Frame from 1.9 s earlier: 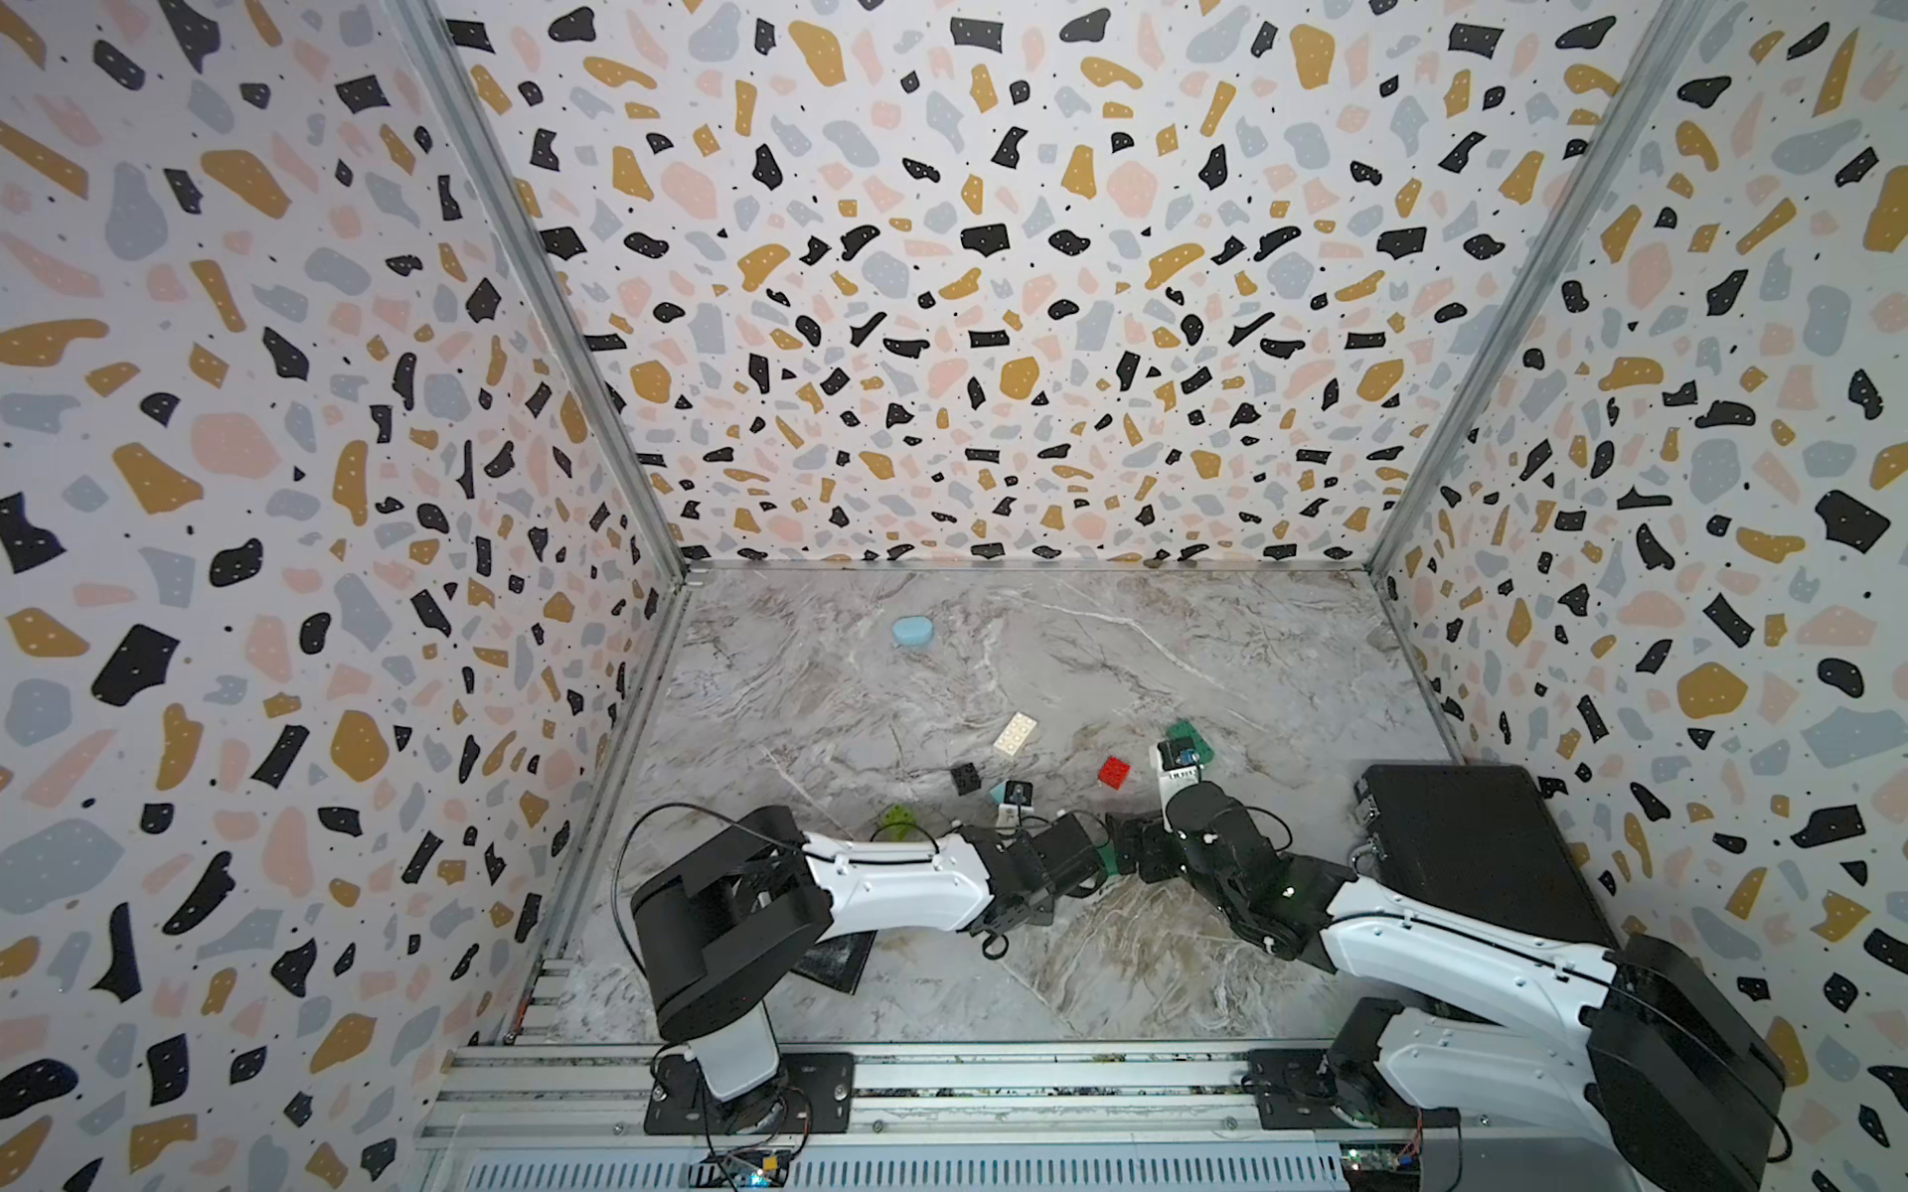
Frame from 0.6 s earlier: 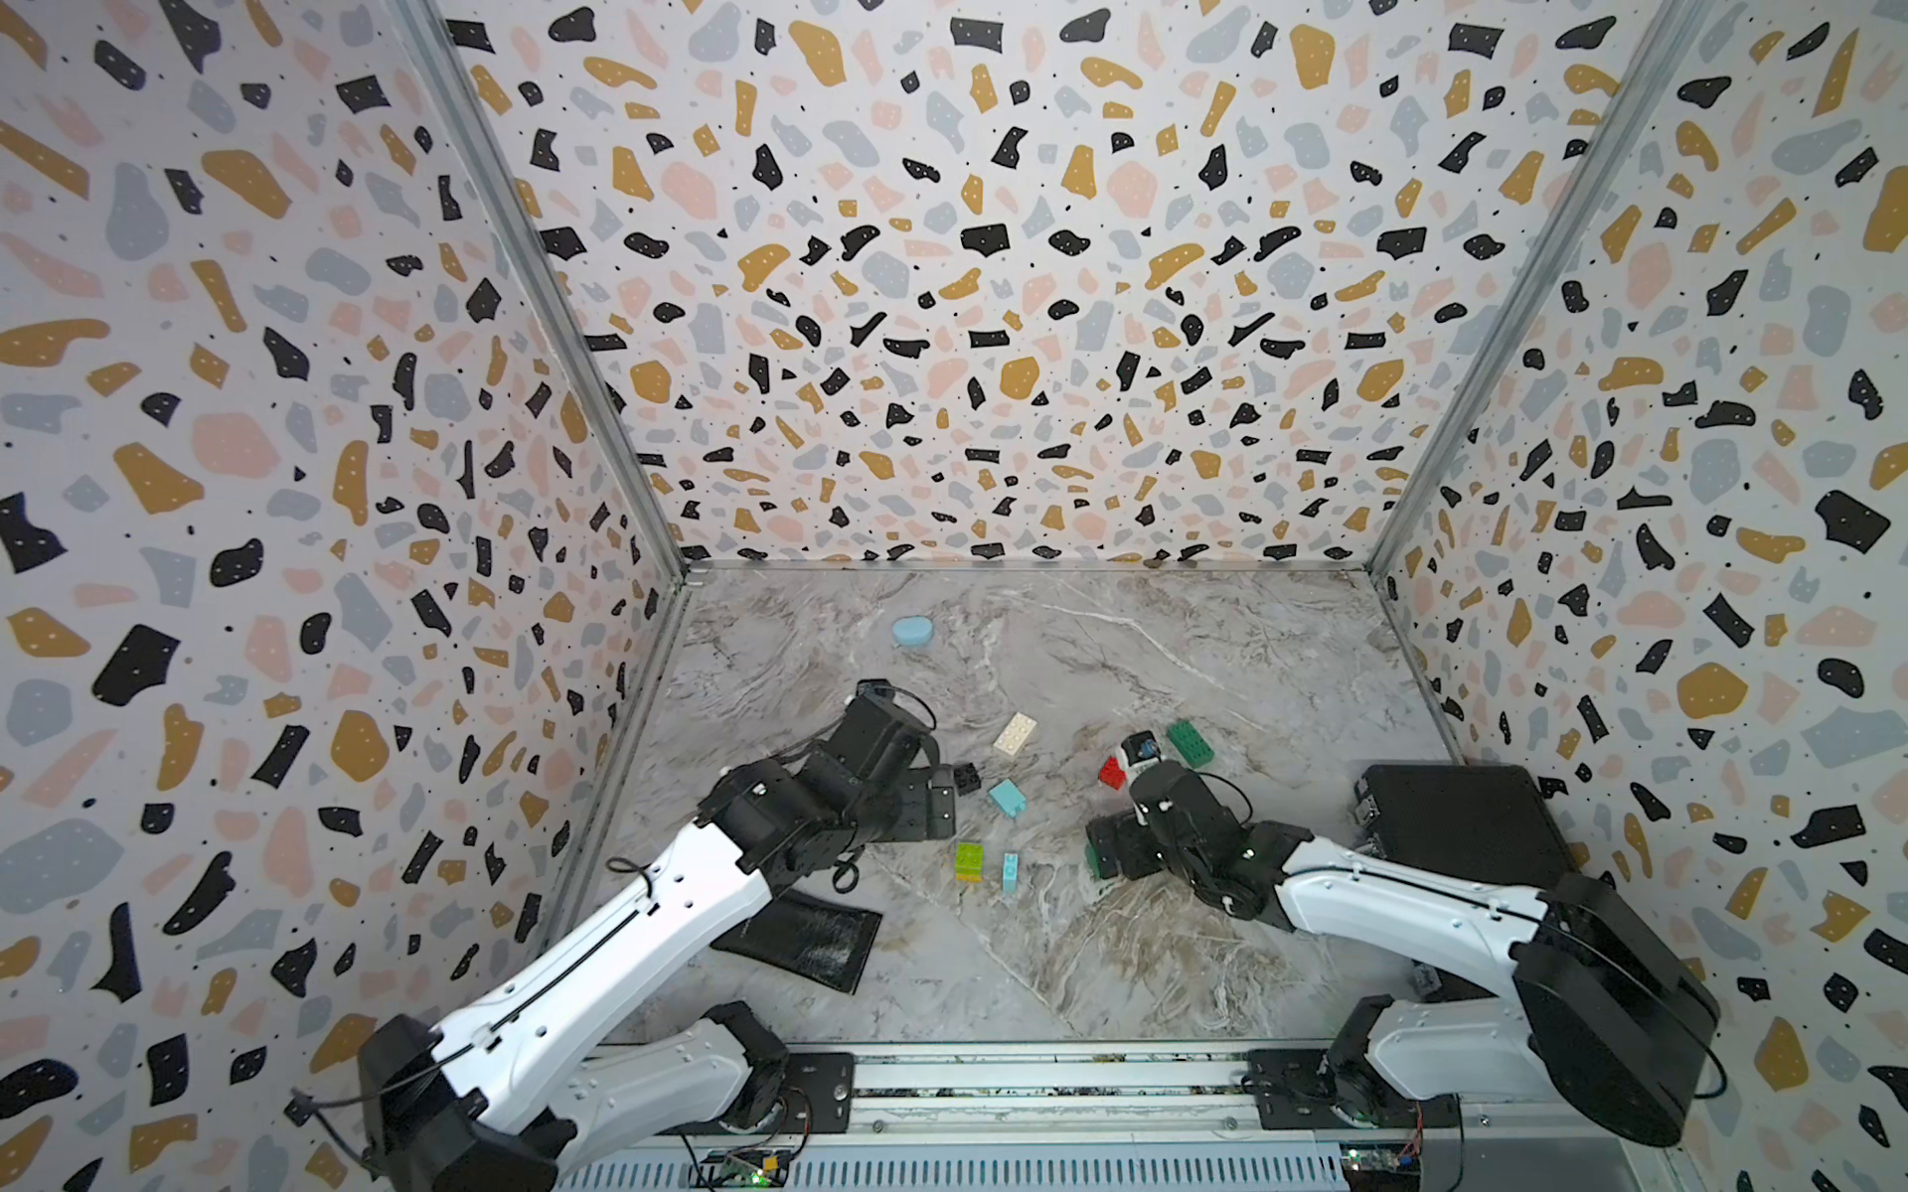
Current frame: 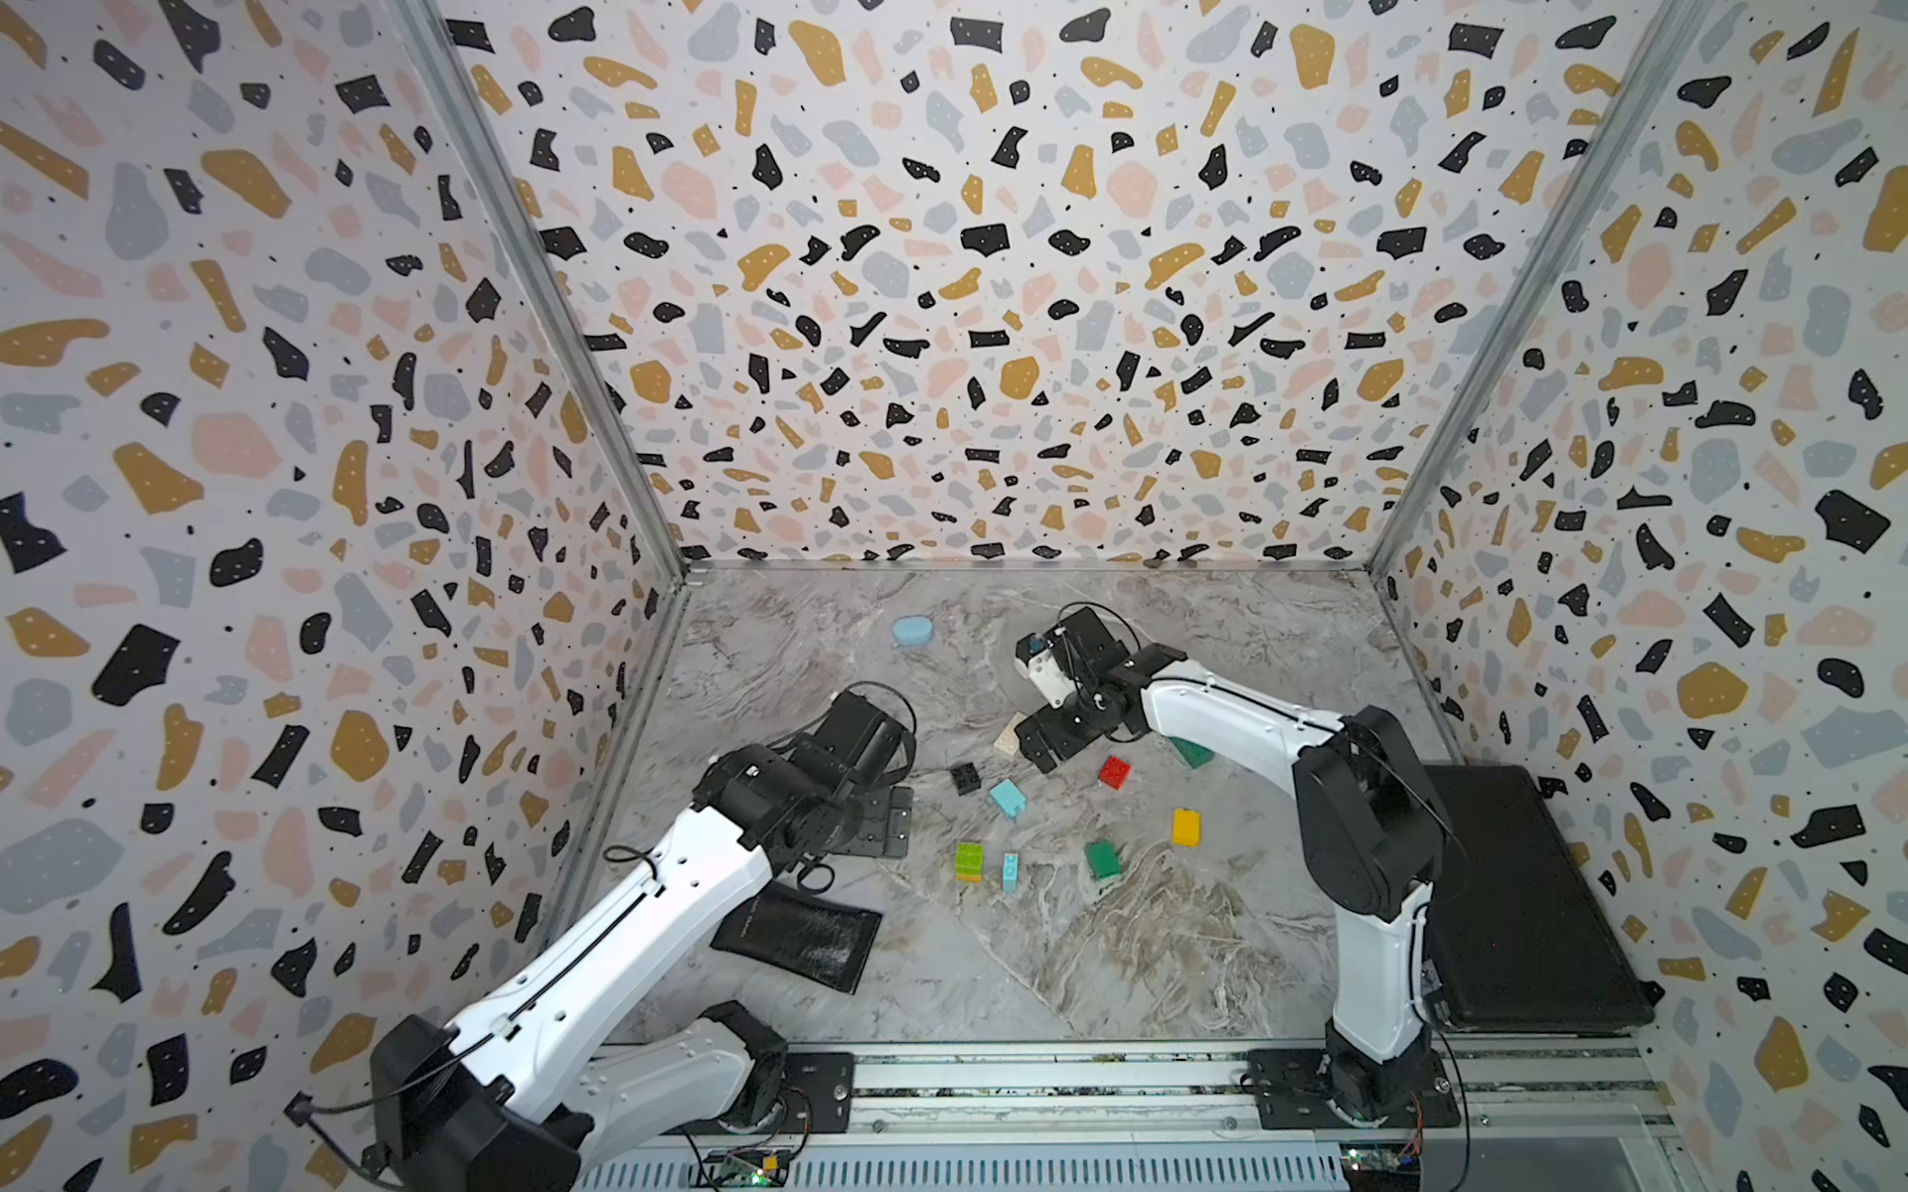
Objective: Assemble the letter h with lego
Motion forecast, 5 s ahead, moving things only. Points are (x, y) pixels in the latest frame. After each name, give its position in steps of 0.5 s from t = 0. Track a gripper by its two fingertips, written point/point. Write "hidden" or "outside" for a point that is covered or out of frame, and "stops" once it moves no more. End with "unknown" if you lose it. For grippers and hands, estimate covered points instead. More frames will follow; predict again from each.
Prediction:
left gripper: (897, 852)/(900, 793) (888, 849)/(891, 787) (890, 849)/(891, 787) (891, 849)/(891, 787) (883, 849)/(883, 787) (876, 850)/(876, 787) stops
right gripper: (1040, 769)/(1017, 730) (1020, 754)/(996, 724) (1028, 755)/(1008, 723) (1037, 757)/(1022, 721) (999, 815)/(989, 777) (967, 862)/(961, 823) (955, 868)/(951, 828) (944, 874)/(940, 833) stops

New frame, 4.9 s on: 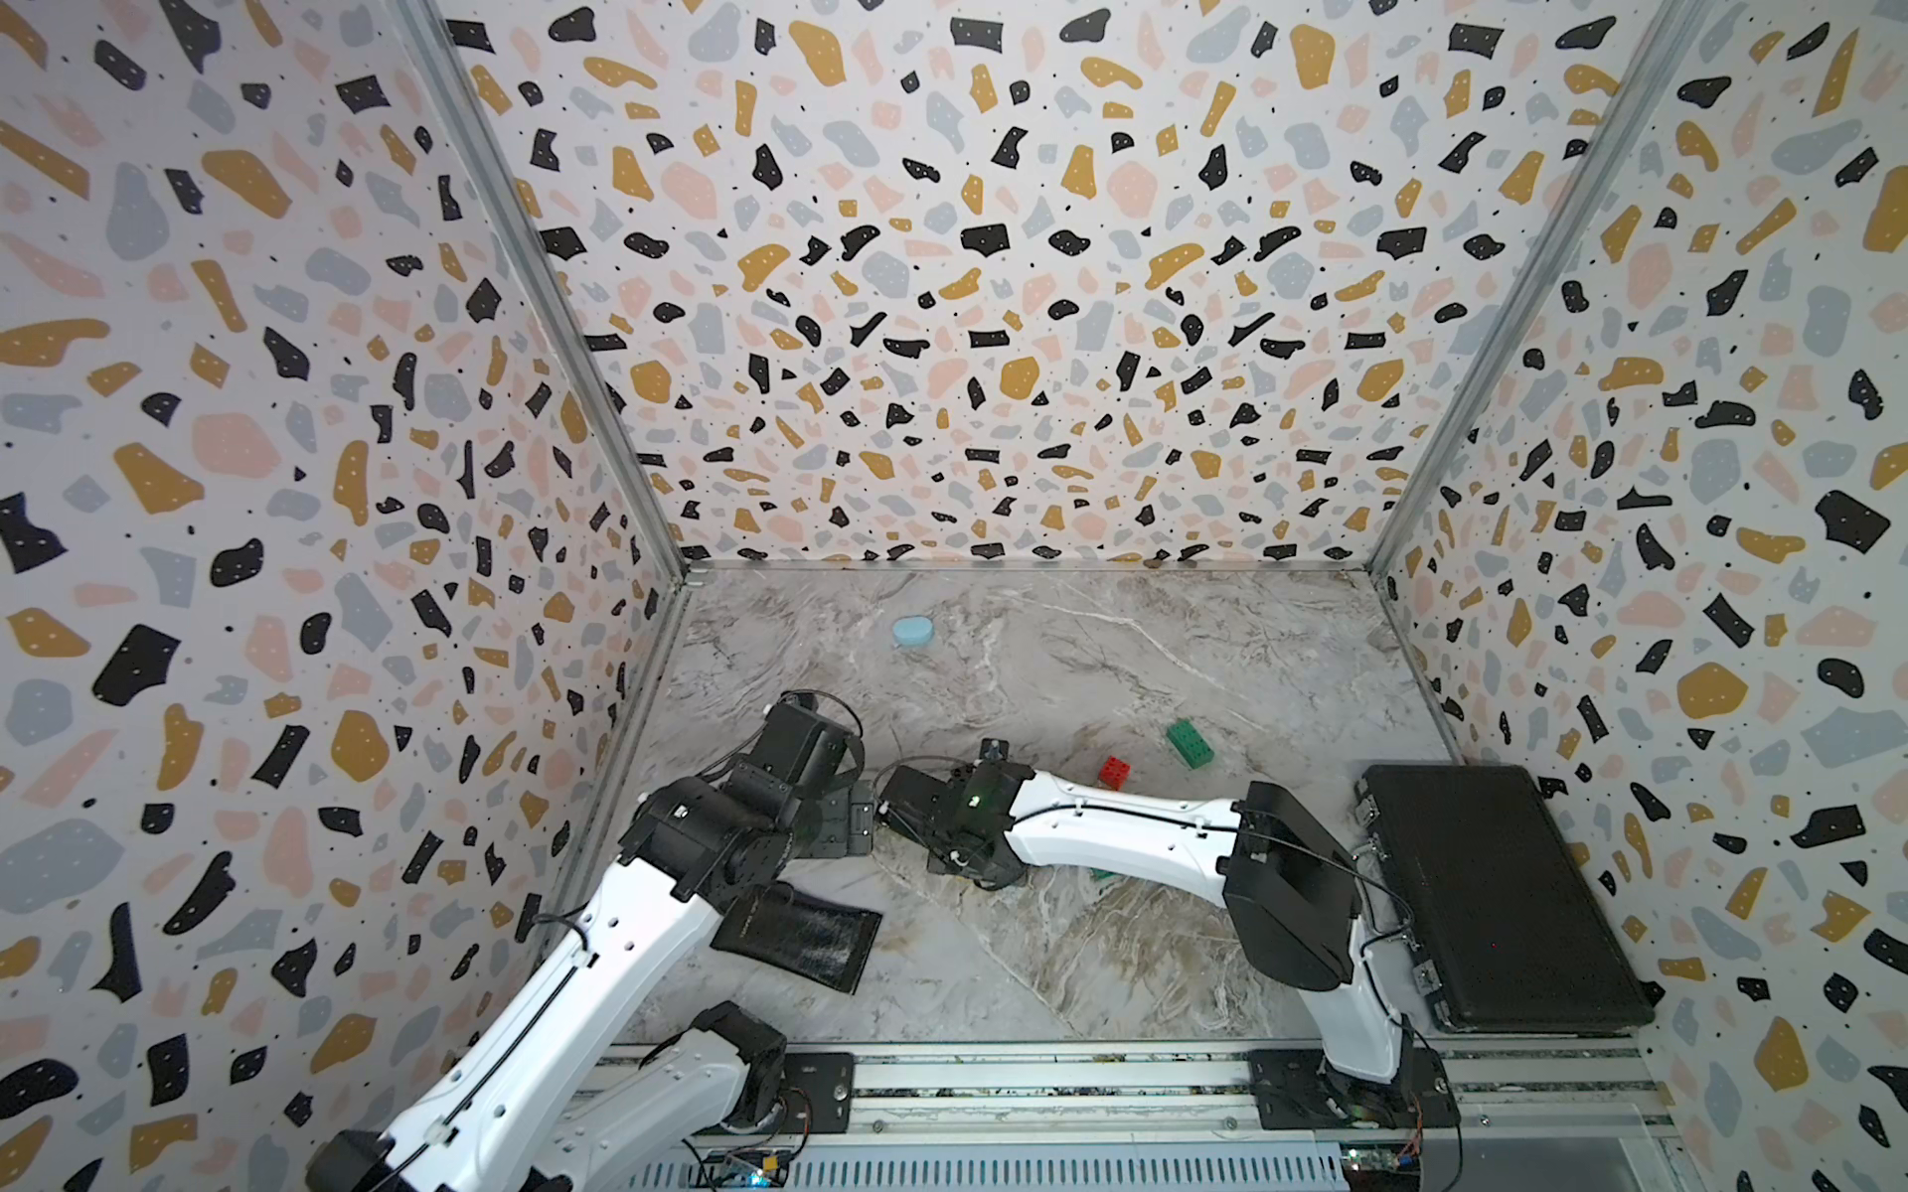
left gripper: (862, 852)/(862, 787) (858, 855)/(858, 789) (855, 857)/(855, 791) (851, 859)/(852, 794) (847, 861)/(850, 796) (846, 861)/(849, 795) (844, 858)/(844, 793) (846, 860)/(846, 793) (849, 861)/(849, 793) (862, 861)/(862, 790) (891, 859)/(950, 852)
right gripper: (933, 873)/(933, 834) (930, 875)/(930, 836) (926, 878)/(926, 837) (923, 880)/(923, 838) (918, 882)/(918, 840) (914, 883)/(917, 841) (909, 885)/(912, 843) (904, 888)/(906, 839) (898, 890)/(899, 835) (1043, 872)/(1036, 813) (1127, 884)/(1113, 822)

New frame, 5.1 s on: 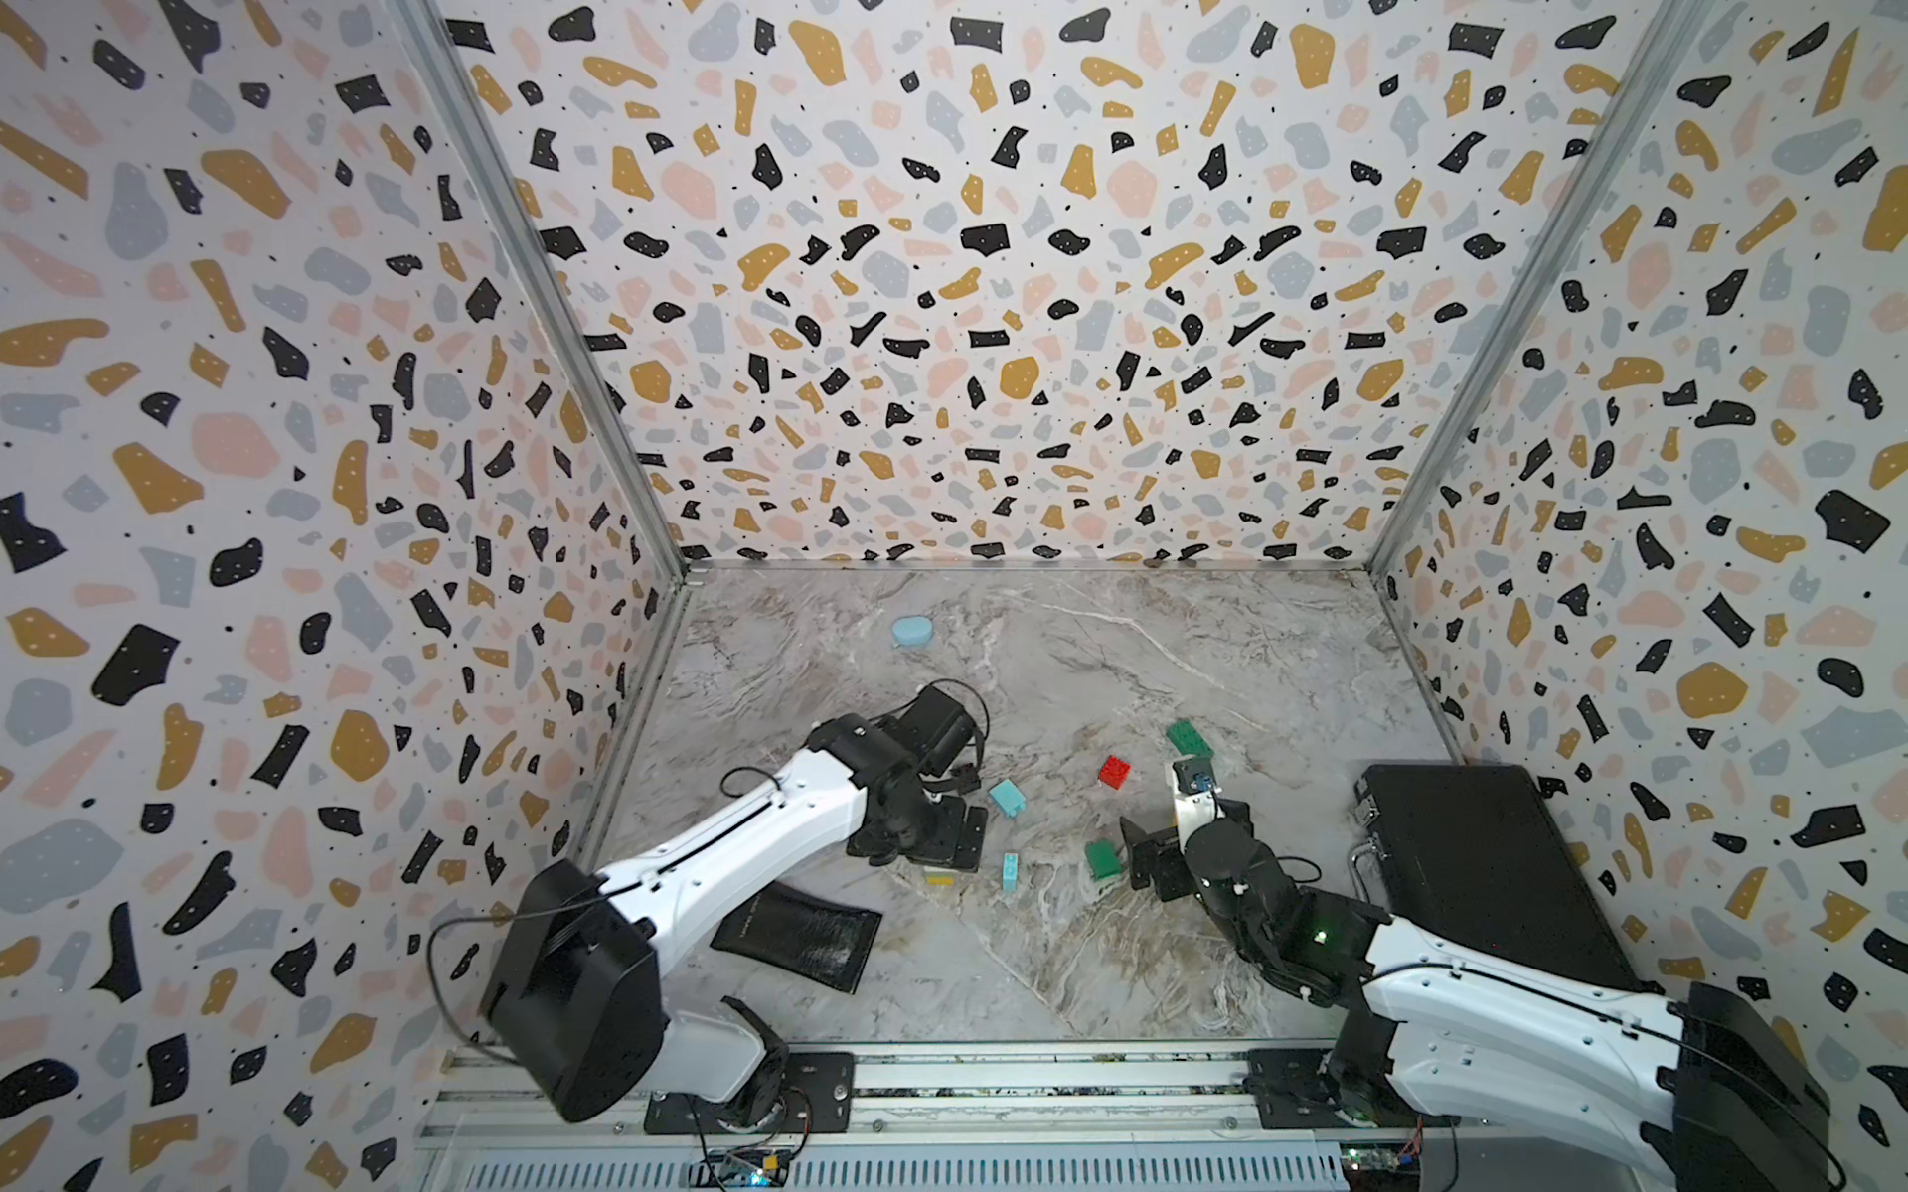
left gripper: (897, 858)/(972, 867) (891, 853)/(990, 855) (902, 855)/(992, 855) (909, 855)/(987, 855) (917, 851)/(990, 851) (924, 849)/(996, 849) (937, 858)/(1011, 861) stops
right gripper: (1139, 888)/(1124, 825) (1111, 893)/(1096, 837) stops

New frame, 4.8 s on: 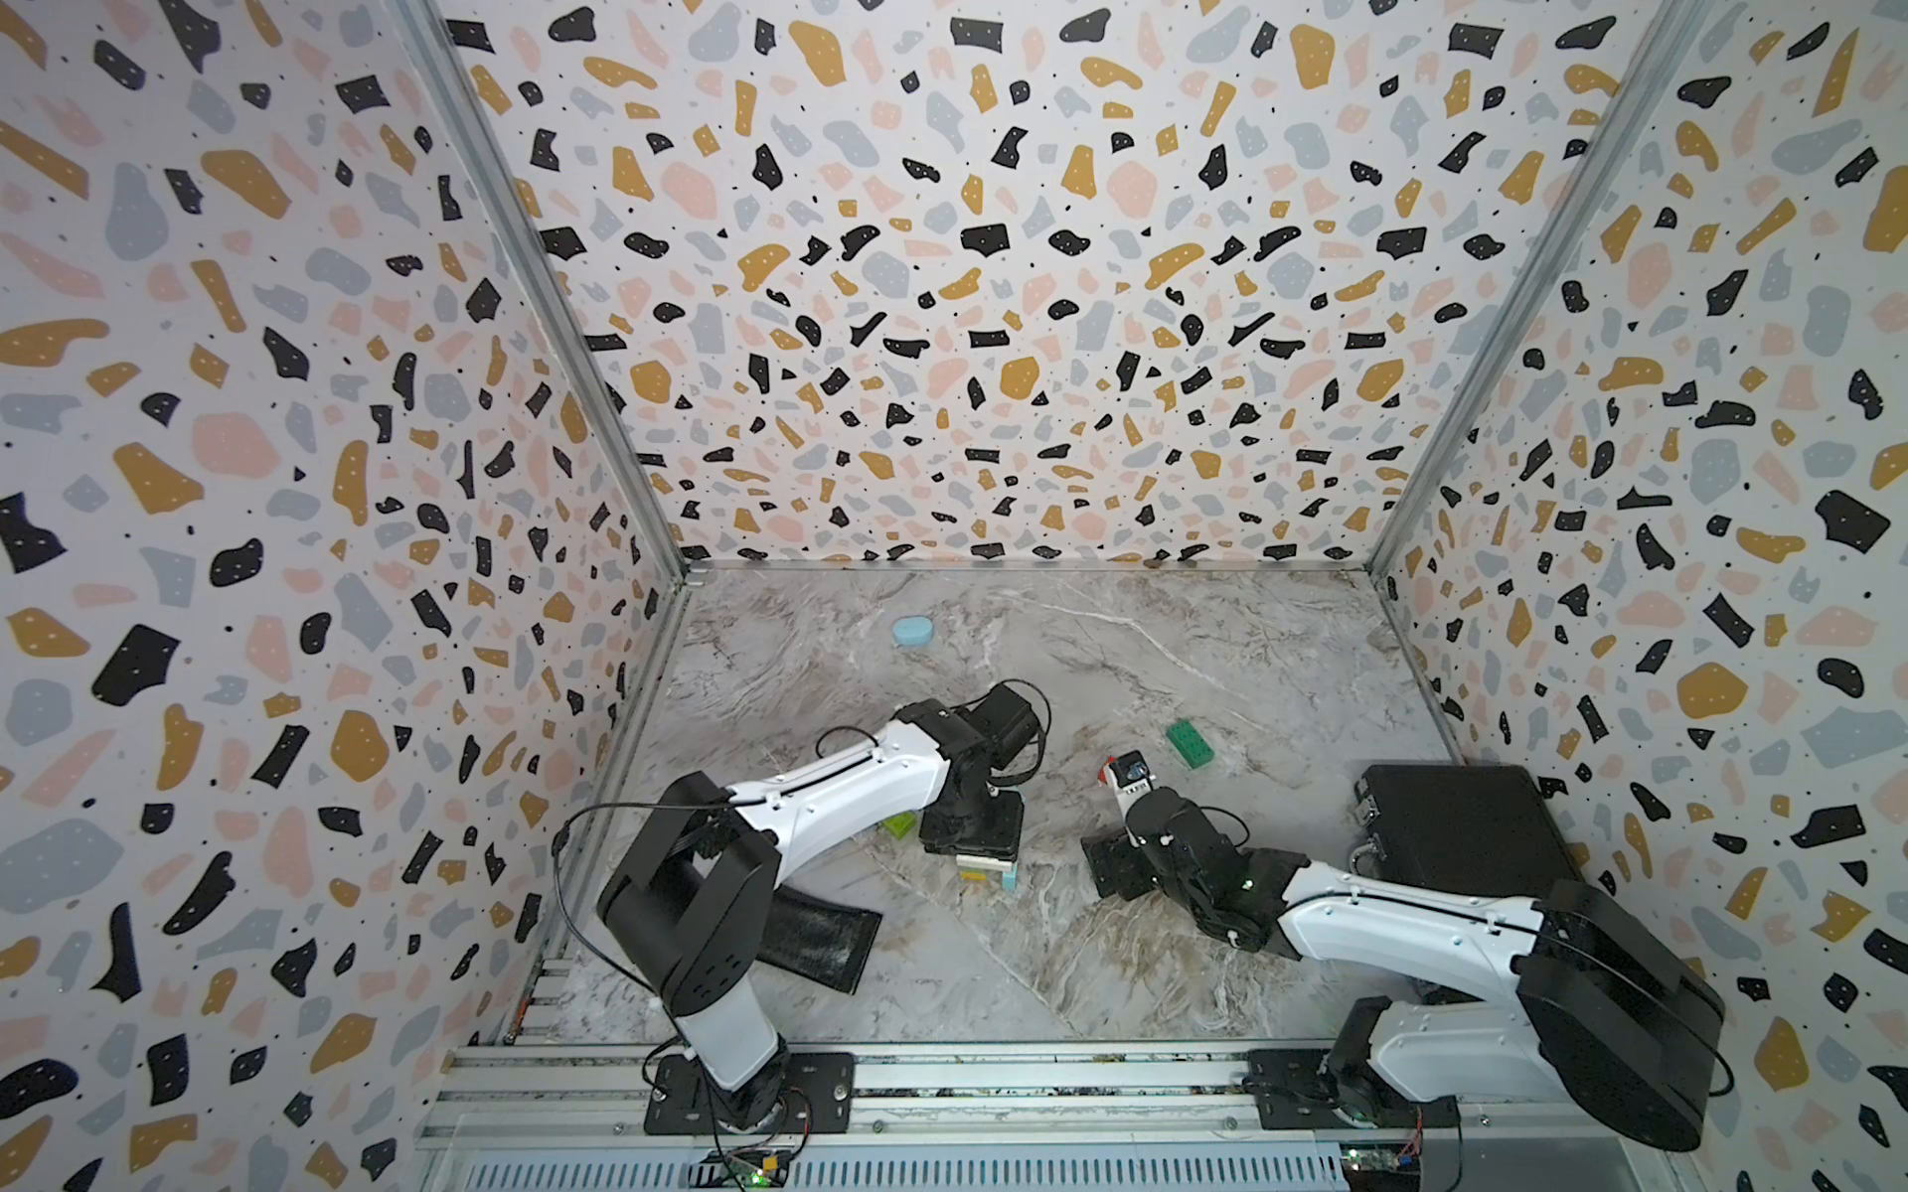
left gripper: (942, 849)/(1014, 855) (944, 854)/(1016, 860) (948, 852)/(1020, 858) (948, 849)/(1020, 855) (948, 852)/(1020, 858) (950, 850)/(1022, 856) (946, 850)/(1026, 855) (940, 852)/(1032, 855) (927, 829)/(1012, 832) (913, 832)/(957, 807) (909, 875)/(920, 813)
right gripper: (1100, 894)/(1085, 840) (1098, 896)/(1083, 843) (1097, 897)/(1082, 843) (1097, 897)/(1082, 843) (1097, 897)/(1082, 843) (1097, 897)/(1082, 843) (1096, 896)/(1081, 842) (1095, 895)/(1080, 841) (1108, 881)/(1095, 829) (1117, 836)/(1112, 784) (1098, 793)/(1113, 755)

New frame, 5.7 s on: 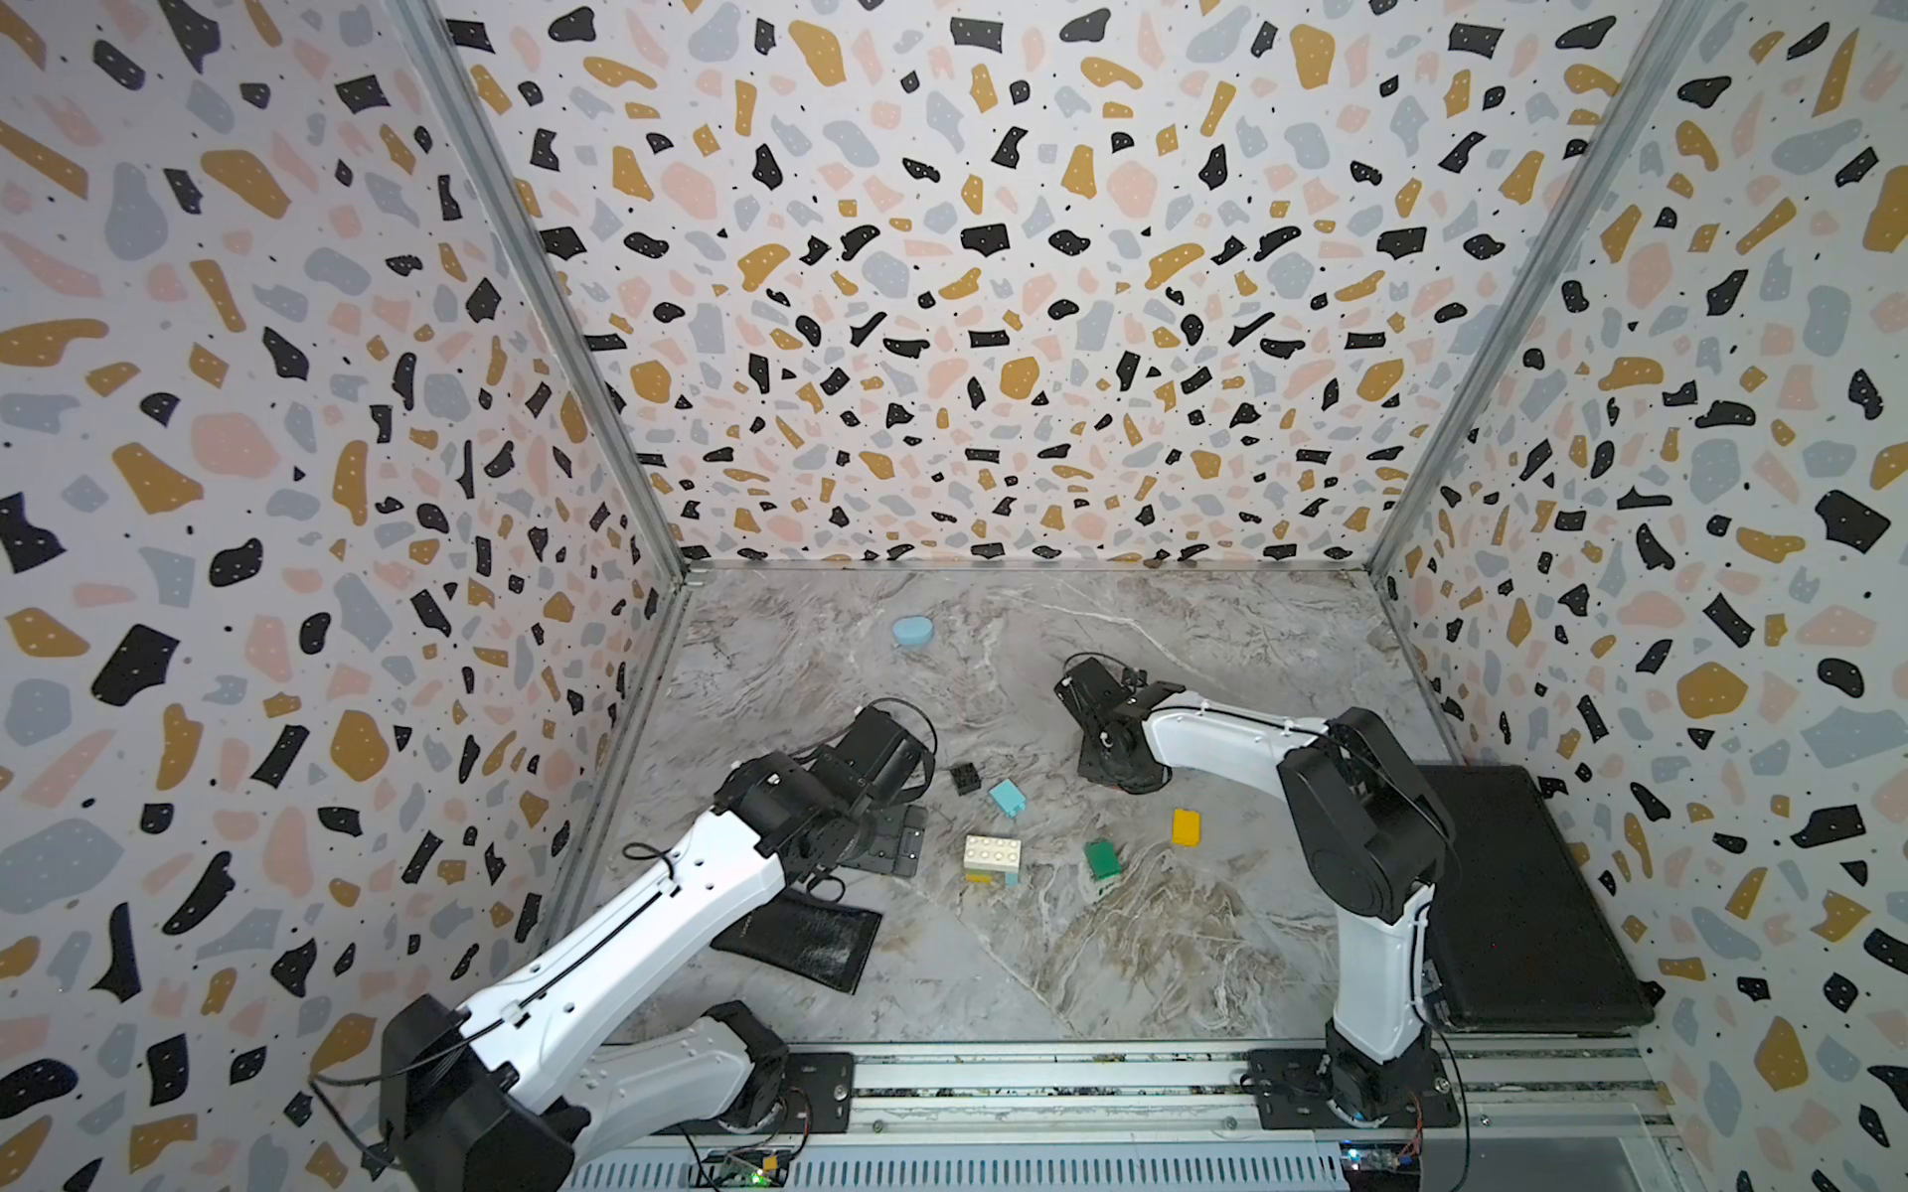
black lego brick: (966, 778) (966, 778) (966, 778) (966, 778) (966, 778) (966, 778) (966, 778) (966, 778) (962, 772) (999, 808) (1070, 890)
left gripper: (906, 873)/(915, 811) (906, 873)/(915, 811) (906, 873)/(915, 810) (906, 869)/(915, 807) (900, 846)/(927, 794) (892, 768)/(991, 747) (937, 767)/(1002, 743) (943, 774)/(999, 752) (944, 775)/(983, 763) (980, 808)/(1020, 802) (1049, 892)/(1091, 888)
right gripper: (1085, 778)/(1124, 784) (1070, 867)/(1109, 865) (1057, 939)/(1098, 931) (1062, 925)/(1102, 907) (1116, 860)/(1106, 796) (1135, 867)/(1130, 811) (1133, 867)/(1127, 811) (1132, 867)/(1126, 810) (1132, 863)/(1126, 806) (1154, 850)/(1155, 796) (1184, 837)/(1196, 785)

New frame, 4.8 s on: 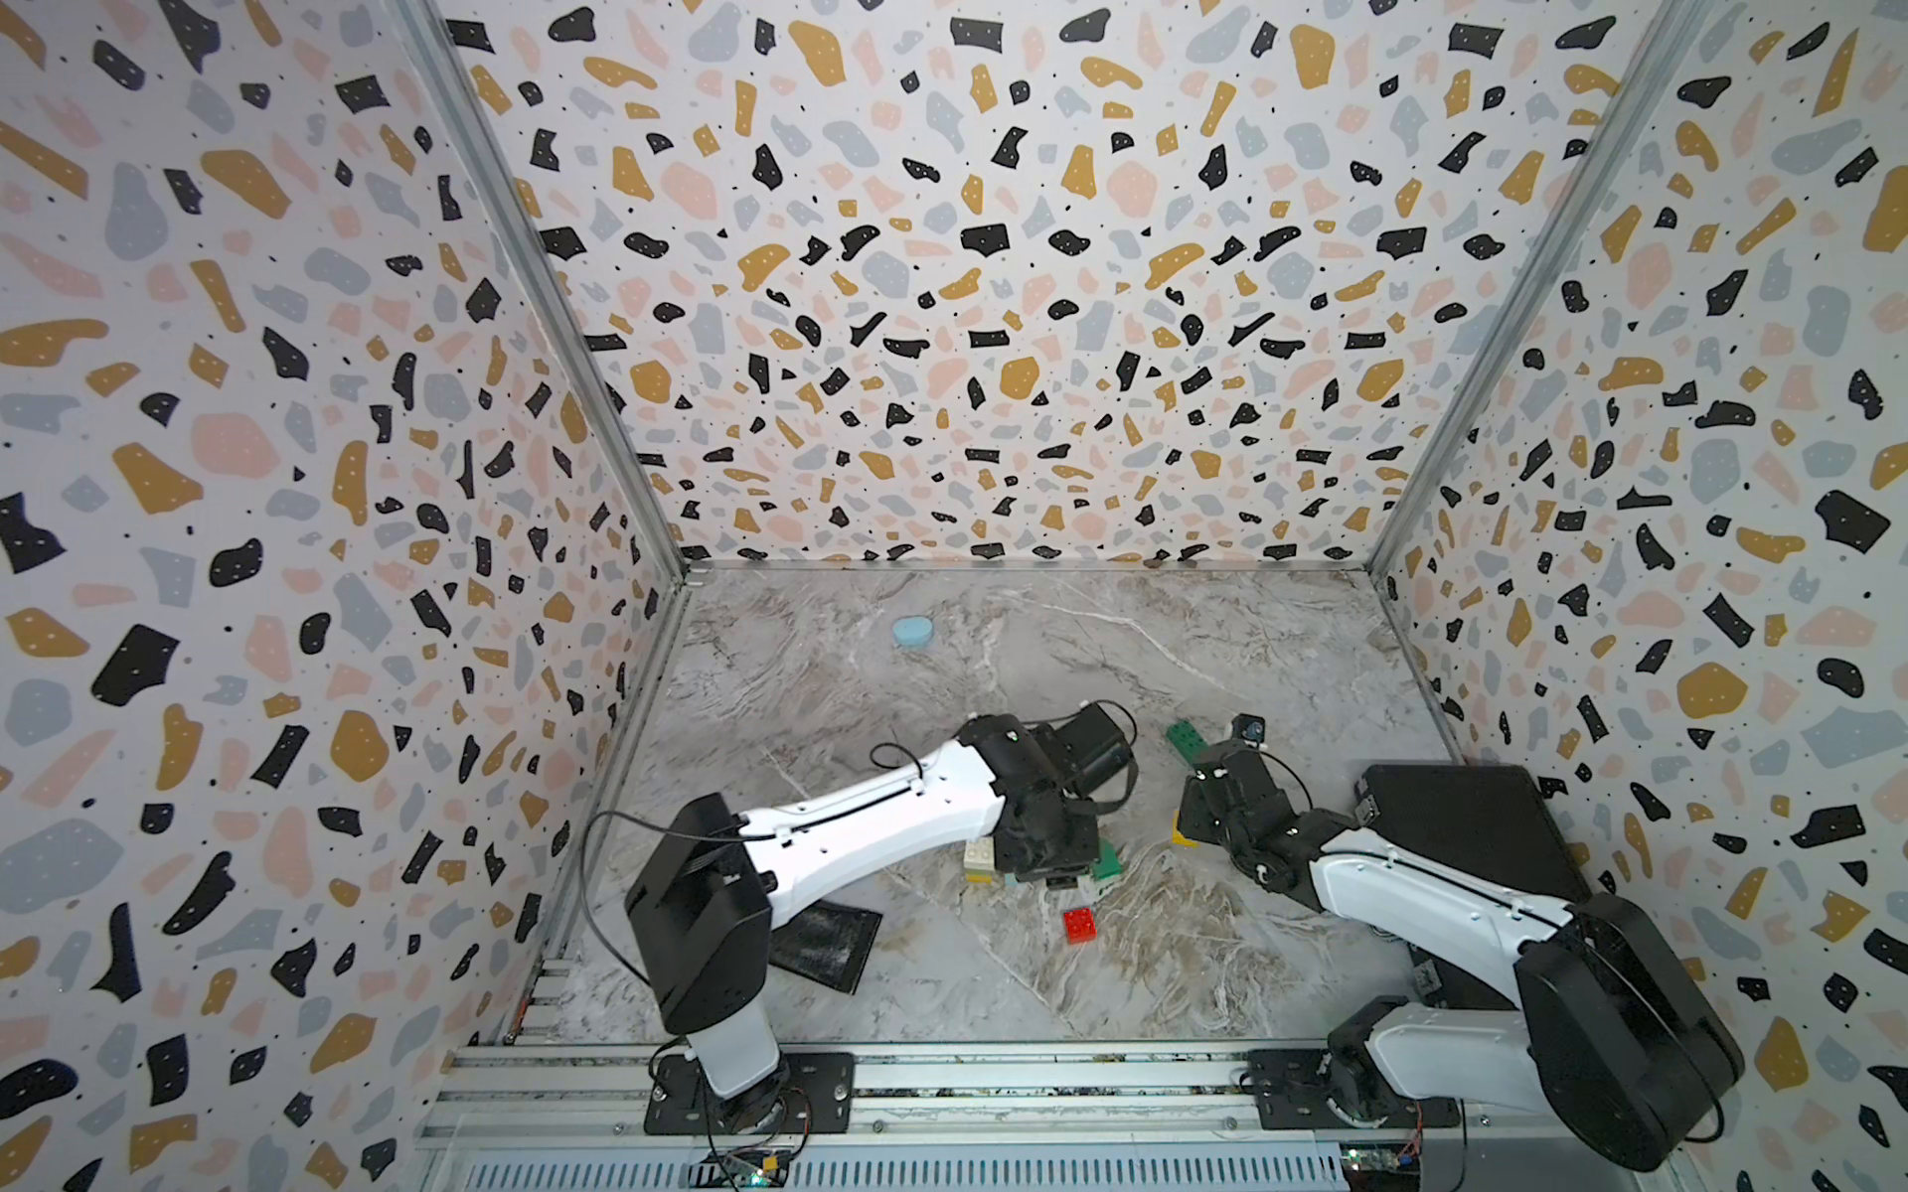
black lego brick: (1061, 876) (1082, 912) (1082, 917) (1079, 915) stops
left gripper: (1040, 876)/(1082, 873) (1061, 915)/(1103, 909) (1061, 920)/(1103, 914) (1059, 918)/(1100, 912) (1058, 915)/(1100, 912) (1054, 902)/(1102, 909) (999, 862)/(1091, 873) (860, 810)/(968, 777) (866, 820)/(949, 788) (886, 825)/(927, 805) (895, 818)/(937, 800)

